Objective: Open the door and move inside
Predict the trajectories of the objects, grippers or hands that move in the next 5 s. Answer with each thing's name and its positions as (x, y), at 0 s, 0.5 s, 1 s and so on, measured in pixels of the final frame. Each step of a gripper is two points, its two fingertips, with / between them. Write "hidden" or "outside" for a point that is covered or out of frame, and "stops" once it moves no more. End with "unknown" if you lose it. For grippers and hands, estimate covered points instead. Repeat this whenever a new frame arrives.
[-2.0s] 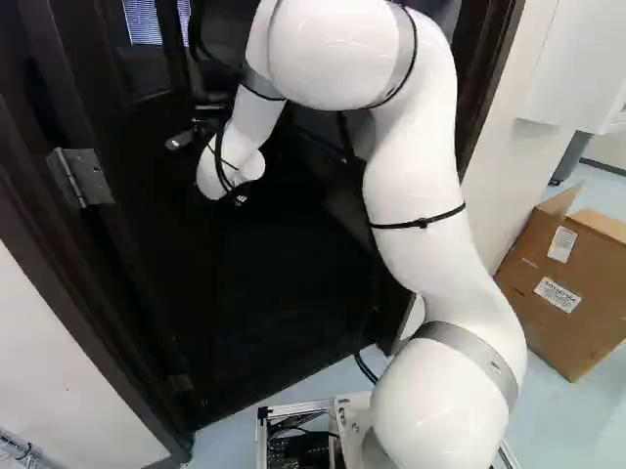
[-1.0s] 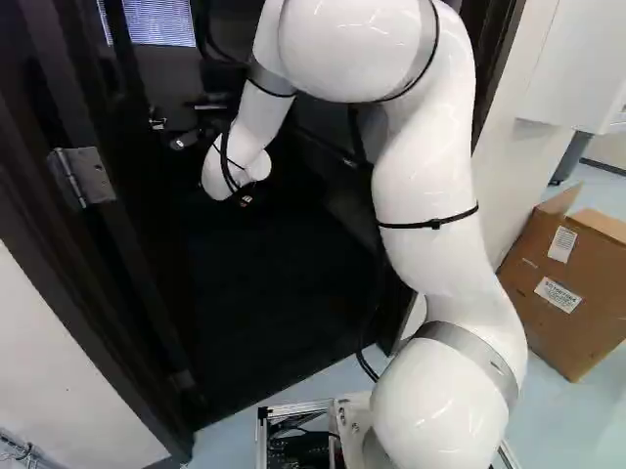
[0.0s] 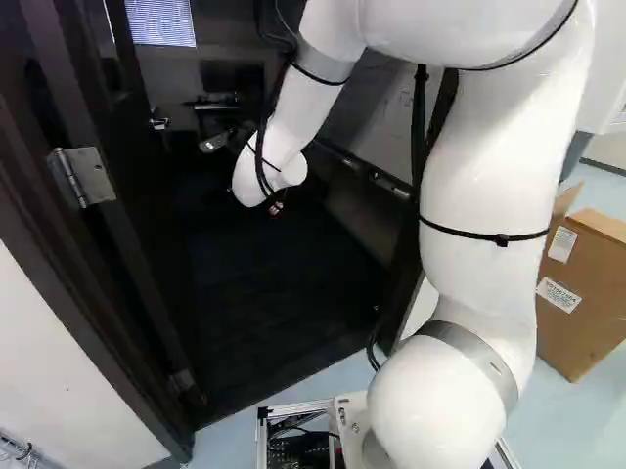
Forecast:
robot's right gripper: (203, 193)/(236, 173) (218, 196)/(252, 176) (235, 197)/(270, 179) (253, 198)/(290, 182) (268, 194)/(306, 183) (282, 191)/(321, 184) (291, 190)/(330, 185) (302, 192)/(343, 188) (307, 193)/(348, 189) stops

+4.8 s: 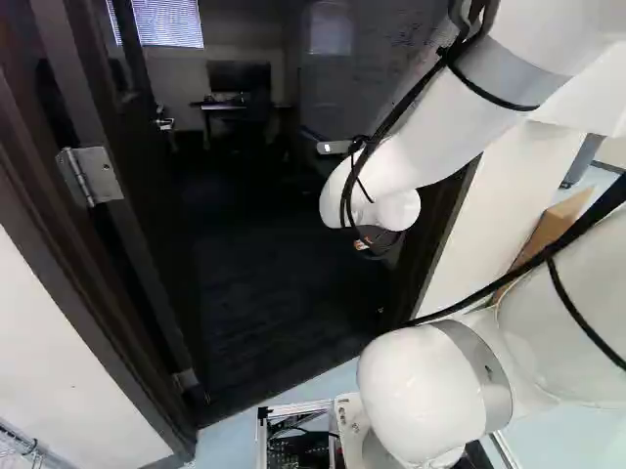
dark brown door with window: (129, 168) (118, 175) (107, 184) (96, 193) (89, 204) (88, 214) (94, 222) (93, 232) (88, 244) (86, 250) (83, 256)

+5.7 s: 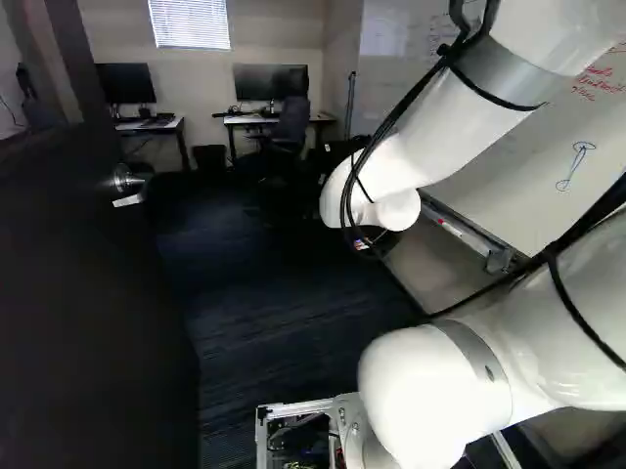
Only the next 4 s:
dark brown door with window: (79, 264) (72, 278) (64, 313) (59, 360) (53, 395) stops
robot's right gripper: (307, 193)/(348, 189) (307, 193)/(348, 189) (307, 193)/(348, 189) (307, 193)/(348, 189) (307, 193)/(348, 189) (307, 193)/(348, 189) (310, 196)/(351, 193) (317, 204)/(358, 201) (322, 210)/(364, 208)

